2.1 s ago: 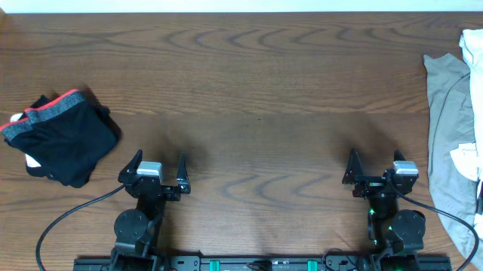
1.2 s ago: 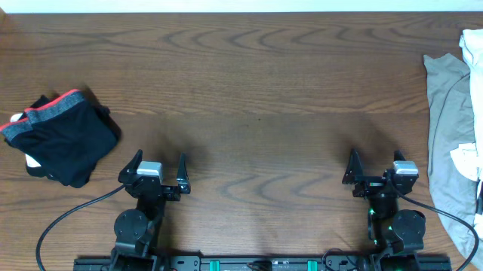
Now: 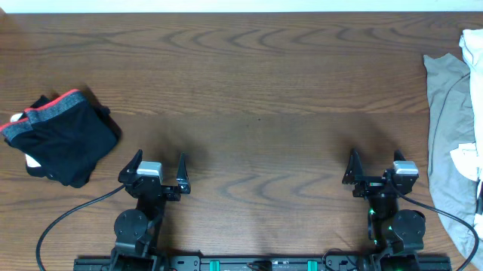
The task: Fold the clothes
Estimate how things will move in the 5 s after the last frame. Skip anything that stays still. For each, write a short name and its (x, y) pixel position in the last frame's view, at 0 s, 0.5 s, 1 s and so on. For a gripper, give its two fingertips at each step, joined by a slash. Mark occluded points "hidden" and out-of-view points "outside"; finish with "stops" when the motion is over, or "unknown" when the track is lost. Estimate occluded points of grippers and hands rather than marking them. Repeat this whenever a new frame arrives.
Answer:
white T-shirt with black lettering: (475, 113) (475, 113) (475, 113) (475, 113) (475, 113) (475, 113) (475, 113) (475, 113) (470, 114) (452, 117) (433, 119)
robot's right gripper: (353, 149)/(393, 151) (353, 149)/(393, 151) (347, 151)/(387, 150) (367, 156)/(409, 163) (371, 143)/(416, 151) (433, 134)/(473, 159) outside outside (481, 191)/outside (477, 166)/(477, 166) (393, 107)/(393, 107)

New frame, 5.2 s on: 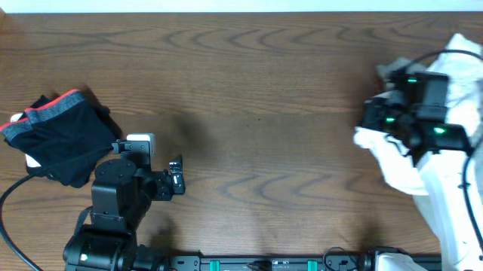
white T-shirt with black lettering: (426, 120) (368, 125) (336, 129) (331, 131) (331, 131) (332, 132) (334, 133) (335, 134) (301, 120) (278, 113) (279, 113)
grey-khaki garment: (445, 148) (430, 151) (419, 152) (417, 153) (417, 153) (417, 153) (418, 153) (420, 154) (415, 152) stops
robot's left gripper: (140, 155)/(181, 157) (140, 155)/(181, 157) (140, 156)/(181, 157) (146, 154)/(186, 155) (198, 130)/(229, 134) (227, 128)/(255, 131) (237, 125)/(260, 129) (256, 132)/(259, 133) (212, 93)/(213, 93) (185, 99)/(198, 97) (192, 149)/(212, 143)
robot's right gripper: (358, 107)/(358, 107) (295, 104)/(295, 104) (277, 114)/(295, 106) (355, 109)/(387, 113) (398, 149)/(414, 159) (389, 165)/(405, 175) (402, 169)/(416, 181) (402, 169)/(416, 181) (413, 175)/(426, 188) (419, 170)/(430, 186) (374, 113)/(388, 116)

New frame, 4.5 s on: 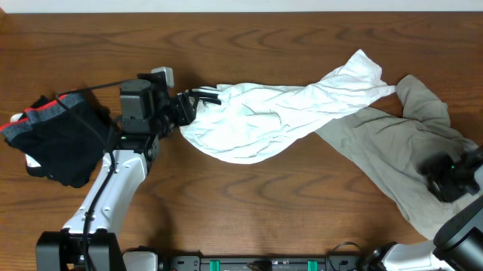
white T-shirt with black lettering: (278, 113) (279, 113) (279, 113) (287, 110) (287, 110) (287, 110) (287, 110) (287, 110) (288, 104) (273, 122) (266, 123)
grey-khaki garment: (412, 151) (412, 151) (412, 151) (433, 157) (459, 181) (453, 181) stops
robot's left gripper: (185, 99)/(198, 97) (192, 149)/(212, 143) (191, 155)/(212, 149) (191, 155)/(212, 149) (191, 155)/(212, 149) (190, 155)/(213, 149) (188, 152)/(214, 144) (203, 143)/(210, 141) (196, 136)/(196, 136) (177, 138)/(178, 138) (167, 127)/(168, 127)
robot's right gripper: (419, 170)/(430, 186) (374, 113)/(388, 116) (347, 133)/(360, 134) (400, 132)/(416, 140) (446, 148)/(458, 166) (426, 117)/(444, 131) (357, 119)/(382, 123) (358, 124)/(382, 128) (361, 123)/(386, 127) (356, 125)/(382, 129) (349, 120)/(372, 126)

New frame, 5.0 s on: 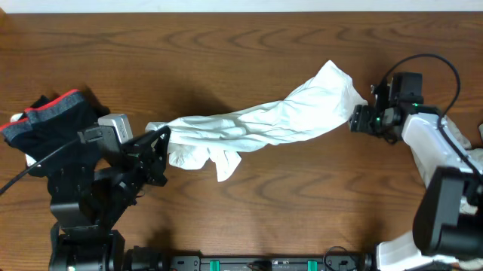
white T-shirt with black lettering: (266, 123) (262, 124) (259, 126) (259, 131) (268, 136) (276, 142) (280, 141) (284, 116) (289, 79) (287, 91) (282, 125)
robot's left gripper: (167, 127)/(168, 127) (166, 127)/(166, 127) (161, 124)/(162, 124) (152, 114)/(152, 114) (138, 108)/(139, 108) (119, 106)/(120, 107) (138, 88)/(139, 88) outside (148, 37)/(149, 37) (171, 142)/(172, 142) (176, 185)/(177, 185)
robot's right gripper: (349, 120)/(372, 126) (335, 102)/(354, 108) (347, 117)/(347, 117) (425, 79)/(425, 79) (472, 97)/(472, 97) outside (474, 79)/(474, 79) (440, 7)/(440, 7) (458, 42)/(458, 42) (417, 129)/(417, 129) (399, 167)/(399, 167)

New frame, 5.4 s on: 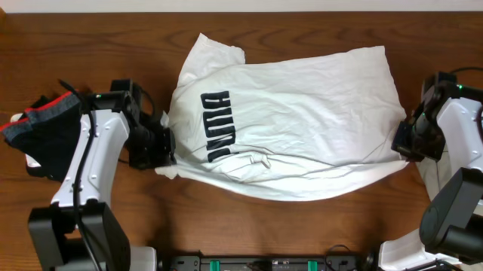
white T-shirt with black lettering: (282, 123) (284, 116) (285, 108) stops
robot's left gripper: (174, 162)/(175, 162) (170, 142)/(171, 142) (168, 115)/(169, 115) (160, 123)/(179, 117) (163, 133)/(177, 128) (174, 134)/(181, 132) (160, 91)/(193, 84) (168, 53)/(198, 51) (173, 73)/(197, 70) (187, 78)/(190, 78) (194, 59)/(196, 59)
robot's right gripper: (405, 158)/(405, 158) (416, 129)/(416, 129) (419, 114)/(419, 114) (405, 117)/(415, 122) (399, 126)/(408, 131) (389, 123)/(398, 127) (369, 80)/(404, 92) (362, 76)/(398, 84) (363, 78)/(399, 86) (365, 80)/(398, 88) (374, 36)/(410, 43)

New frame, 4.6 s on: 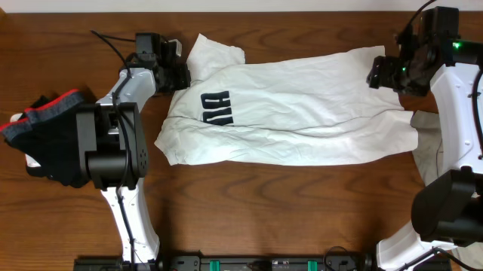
robot's left gripper: (188, 78)/(190, 78) (194, 54)/(195, 54) (182, 59)/(195, 56) (175, 75)/(195, 70) (190, 74)/(191, 74) (190, 61)/(191, 61) (190, 61)/(190, 60) (190, 64)/(191, 63) (190, 65)/(191, 65) (185, 67)/(186, 67) (186, 67)/(186, 67)
robot's right gripper: (368, 78)/(397, 84) (373, 33)/(408, 40) (361, 50)/(391, 58) (366, 67)/(396, 76) (366, 68)/(395, 77) (370, 49)/(401, 58) (370, 32)/(400, 39) (361, 45)/(386, 52) (373, 54)/(373, 54) (401, 57)/(401, 57) (407, 64)/(407, 64)

